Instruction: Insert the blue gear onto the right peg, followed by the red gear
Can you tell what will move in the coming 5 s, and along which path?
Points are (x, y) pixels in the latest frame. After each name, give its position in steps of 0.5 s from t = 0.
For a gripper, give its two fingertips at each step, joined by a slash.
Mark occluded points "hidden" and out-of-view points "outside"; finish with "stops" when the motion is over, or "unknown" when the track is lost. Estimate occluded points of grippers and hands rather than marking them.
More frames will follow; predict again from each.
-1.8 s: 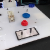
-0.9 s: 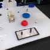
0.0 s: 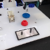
blue gear: (26, 16) (26, 16) (26, 16) (26, 16) (27, 15) (28, 15) (29, 14) (30, 13) (32, 14) (34, 18) (34, 23)
robot gripper: (25, 9)/(37, 7) (25, 12)/(36, 11) (23, 16)/(34, 14) (22, 17)/(33, 16) (23, 17)/(32, 16) (24, 17)/(31, 16) (25, 16)/(33, 14) (26, 15)/(35, 14) (28, 16)/(37, 15) (29, 20)/(39, 18) (29, 26)/(40, 24)

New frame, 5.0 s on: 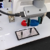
blue gear: (34, 23) (33, 28) (33, 28) (32, 27) (31, 28) (32, 28) (32, 28) (32, 28) (32, 29) (31, 31) (31, 32)
robot gripper: (29, 26)/(40, 24) (28, 31)/(39, 29) (28, 31)/(38, 28) (27, 30)/(37, 28) (26, 31)/(37, 29) (27, 31)/(37, 29) (27, 31)/(37, 29) (27, 31)/(38, 29) (27, 32)/(38, 30) (27, 34)/(37, 32) (26, 34)/(38, 32)

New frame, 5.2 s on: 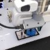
robot gripper: (26, 33)/(39, 31) (26, 26)/(41, 23) (24, 22)/(38, 19) (22, 22)/(34, 20) (21, 22)/(33, 20) (20, 23)/(32, 21) (19, 24)/(31, 22) (17, 25)/(30, 23) (17, 25)/(29, 23) (21, 25)/(28, 24) (21, 24)/(28, 23)

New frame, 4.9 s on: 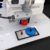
red gear: (25, 23) (26, 21) (28, 22) (29, 24) (30, 26) (30, 26) (31, 26) (31, 27) (31, 27) (32, 26) (32, 26)
robot gripper: (21, 24)/(28, 23) (22, 23)/(30, 22) (24, 24)/(31, 22) (25, 26)/(33, 24) (26, 28)/(34, 26) (26, 28)/(35, 26) (27, 28)/(35, 26) (27, 29)/(35, 27) (27, 29)/(35, 27) (27, 29)/(36, 27) (28, 28)/(36, 26)

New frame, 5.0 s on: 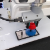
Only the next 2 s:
red gear: (32, 26) (31, 27) (31, 27) (32, 28) (31, 30)
robot gripper: (28, 28)/(36, 26) (27, 29)/(35, 28) (27, 29)/(35, 28) (28, 30)/(36, 28) (27, 32)/(35, 30)

